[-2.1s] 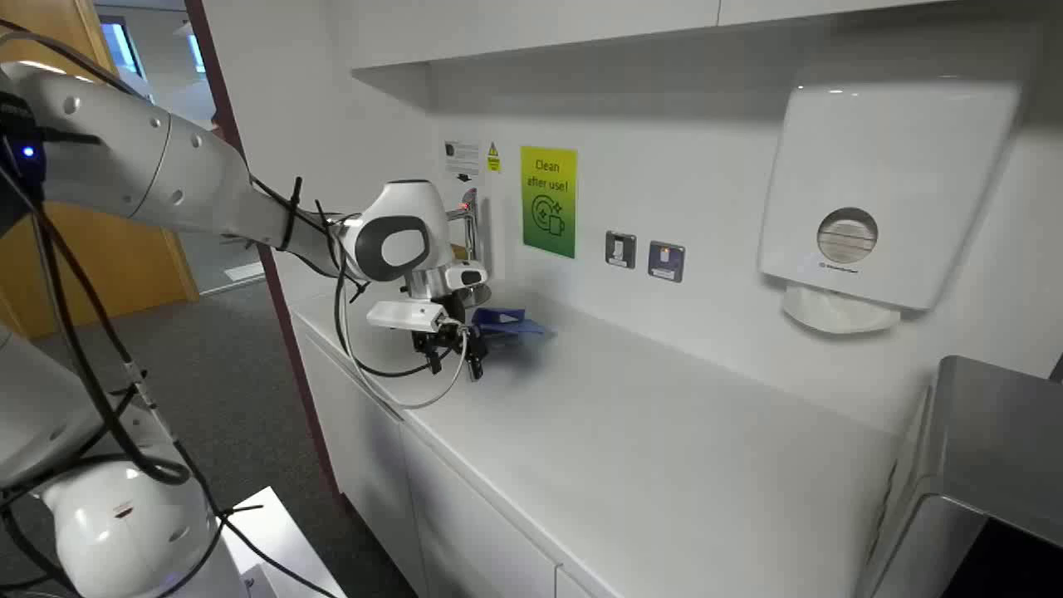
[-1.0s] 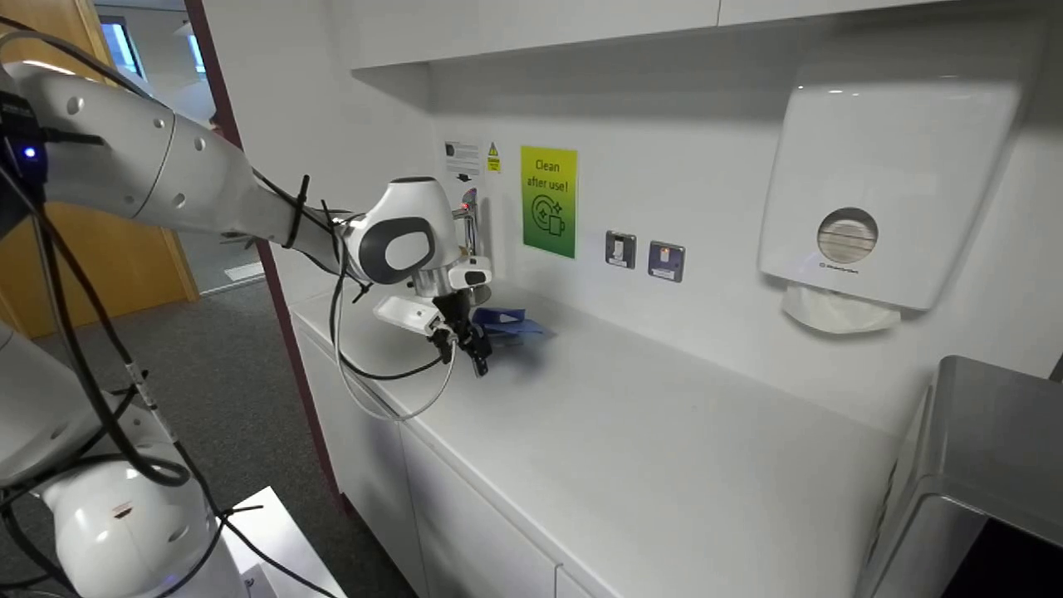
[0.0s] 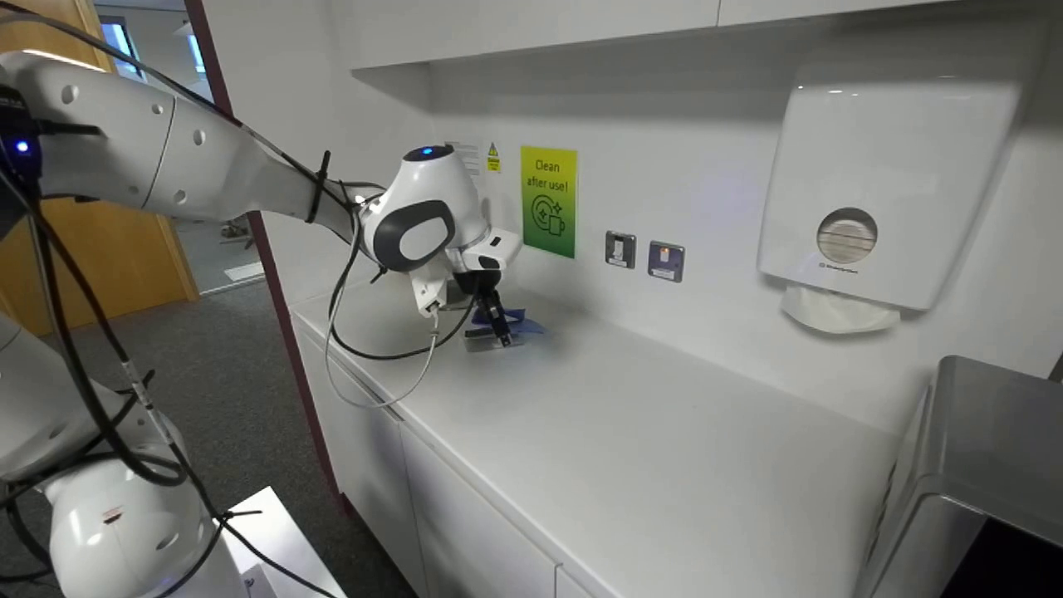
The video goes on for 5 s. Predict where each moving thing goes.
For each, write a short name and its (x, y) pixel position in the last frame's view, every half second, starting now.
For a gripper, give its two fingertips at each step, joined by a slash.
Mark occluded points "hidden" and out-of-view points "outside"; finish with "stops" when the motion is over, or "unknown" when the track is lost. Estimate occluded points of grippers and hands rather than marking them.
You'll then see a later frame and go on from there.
blue folded cloth: (508, 322) (508, 322) (508, 322) (508, 322) (508, 322) (507, 322) (506, 322) (505, 320) (509, 317) (517, 310) (528, 300)
dark scouring pad: (490, 329) (490, 329) (490, 329) (490, 329) (490, 329) (490, 329) (490, 329) (490, 329) (492, 327) (499, 328) (513, 330)
clear plastic container: (495, 339) (495, 339) (495, 339) (495, 339) (495, 339) (495, 339) (495, 339) (495, 339) (498, 338) (505, 337) (517, 339)
gripper: (509, 343)/(495, 316) (504, 337)/(489, 309) (504, 338)/(488, 310) (510, 339)/(497, 307) (499, 332)/(494, 295) (507, 336)/(504, 299) (515, 339)/(513, 303) (515, 333)/(512, 299) (511, 328)/(509, 312) (526, 315)/(526, 314) (530, 297)/(529, 296)

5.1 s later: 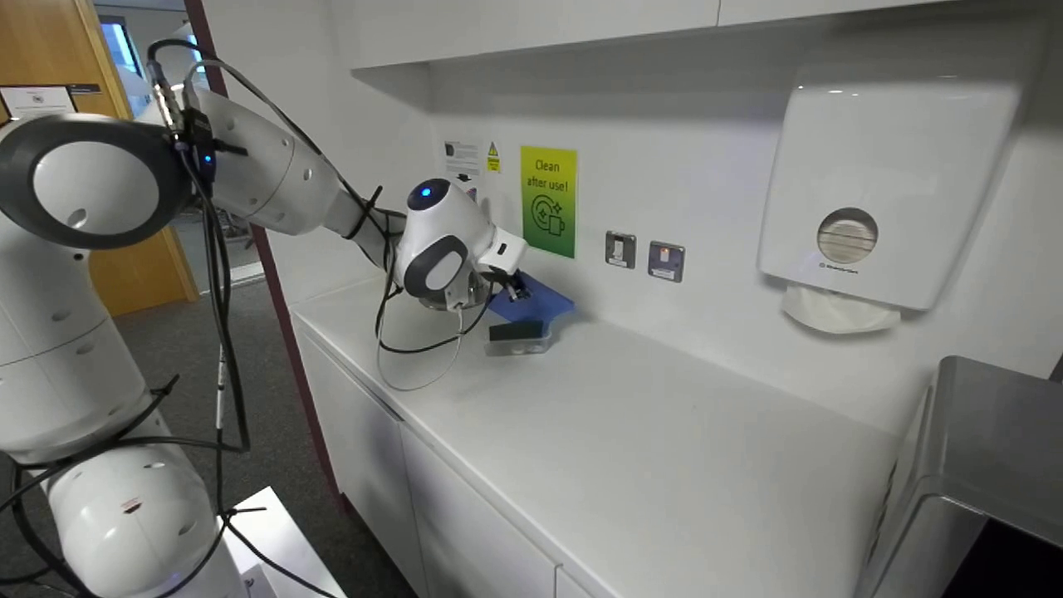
blue folded cloth: (530, 299) (543, 278) (556, 257) (583, 311) (591, 360) (588, 401) (576, 420) stops
dark scouring pad: (515, 331) (517, 349) (520, 368) stops
gripper: (529, 294)/(529, 293) (532, 258)/(531, 257) (546, 241)/(546, 239) (578, 288)/(578, 287) (591, 351)/(591, 349) (594, 390)/(593, 368) (578, 405)/(578, 372) (553, 383)/(546, 351) (526, 378)/(520, 345) (525, 353)/(519, 319) (523, 353)/(518, 318)

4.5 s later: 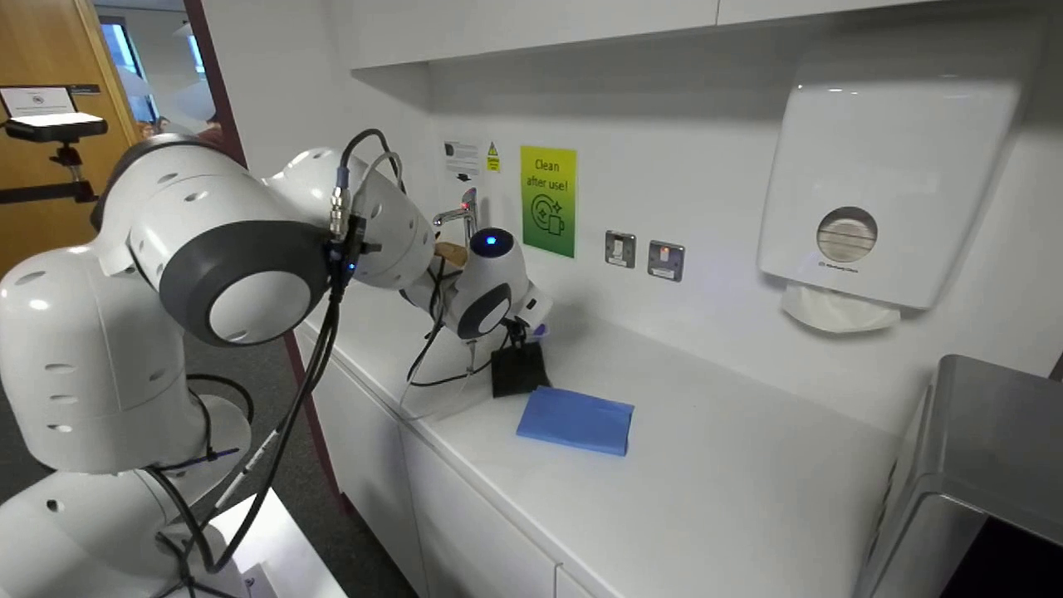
gripper: (524, 353)/(518, 320) (524, 352)/(518, 317) (527, 356)/(521, 322) (531, 375)/(526, 342) (531, 376)/(522, 345) (522, 364)/(510, 336) (516, 365)/(504, 338) (515, 369)/(502, 342) (518, 379)/(505, 353) (517, 371)/(503, 347) (515, 368)/(500, 345)

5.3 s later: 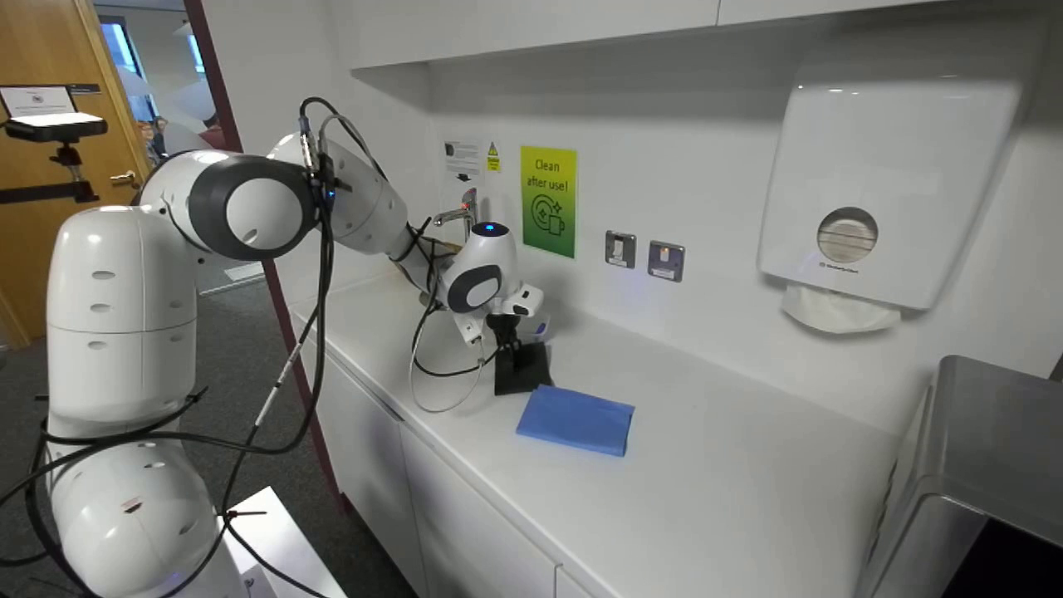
dark scouring pad: (523, 369) (525, 366) (534, 363) (545, 361) (555, 337) (535, 310) (524, 298) (518, 295) (516, 296) stops
gripper: (517, 368)/(502, 345) (519, 366)/(509, 350) (516, 360)/(514, 357) (532, 356)/(531, 355) (543, 325)/(542, 324) (529, 297)/(529, 296) (513, 276)/(513, 274) (510, 277)/(509, 275) (515, 288)/(515, 286) (513, 283)/(513, 282) (510, 293)/(509, 289)

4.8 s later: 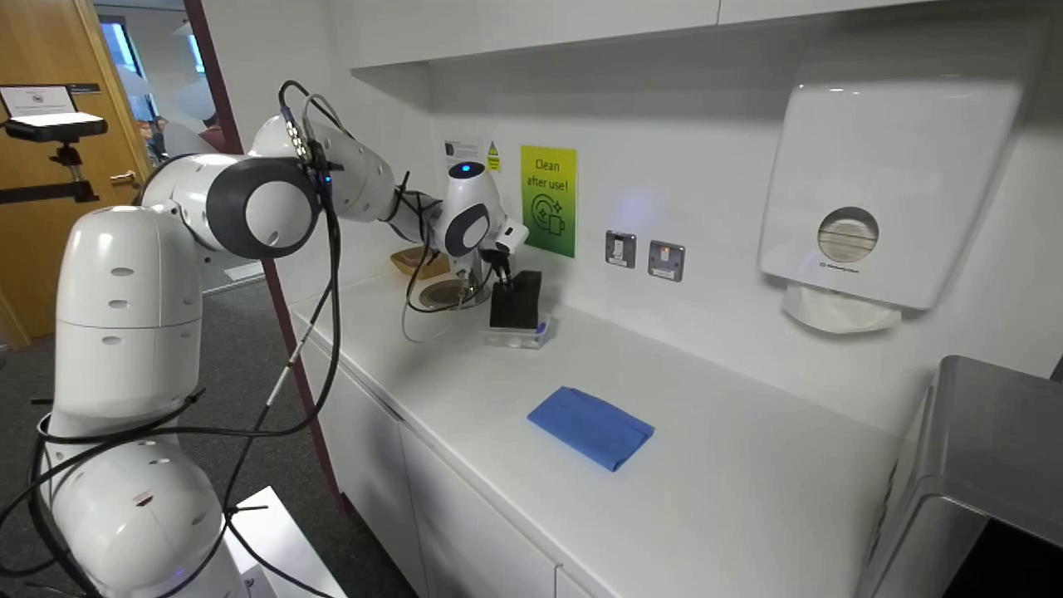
gripper: (510, 287)/(509, 285) (517, 295)/(513, 283) (537, 277)/(525, 254) (546, 281)/(534, 261) (527, 339)/(516, 321) (545, 401)/(532, 381) (591, 415)/(571, 393) (585, 413)/(563, 383) (579, 419)/(554, 386) (582, 443)/(556, 411) (581, 444)/(555, 412)

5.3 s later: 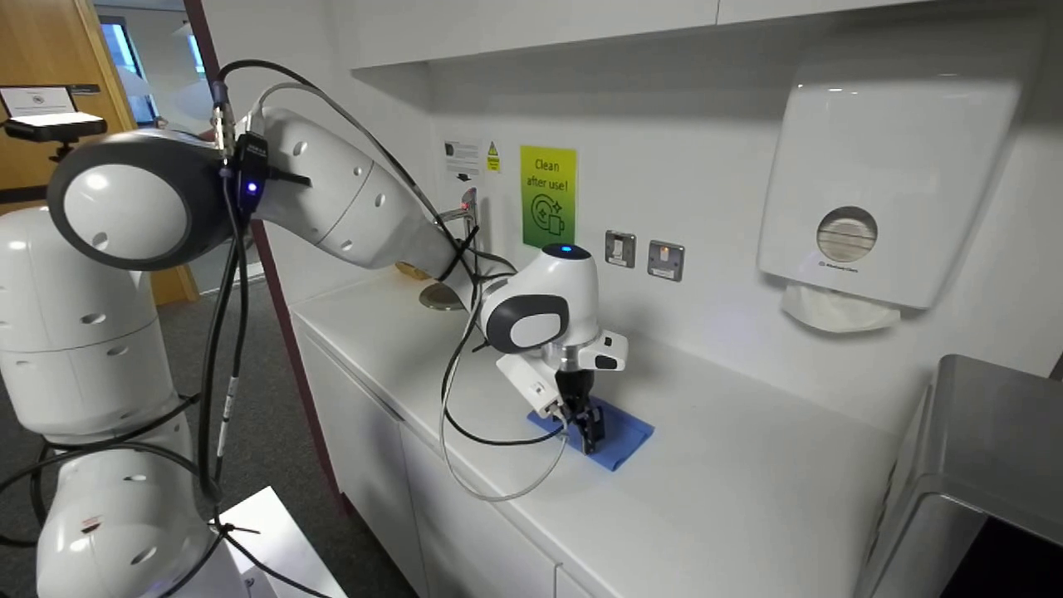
blue folded cloth: (590, 427) (590, 427) (590, 427) (591, 426) (591, 424) (583, 413) (575, 399) stops
gripper: (588, 452)/(559, 421) (605, 438)/(571, 411) (594, 428)/(574, 412) (590, 426)/(589, 425) (589, 427)/(588, 426) (582, 416)/(582, 416) (571, 400)/(570, 399) (585, 391)/(585, 391) (599, 393)/(598, 392) (593, 385)/(593, 385) (576, 378)/(576, 378)

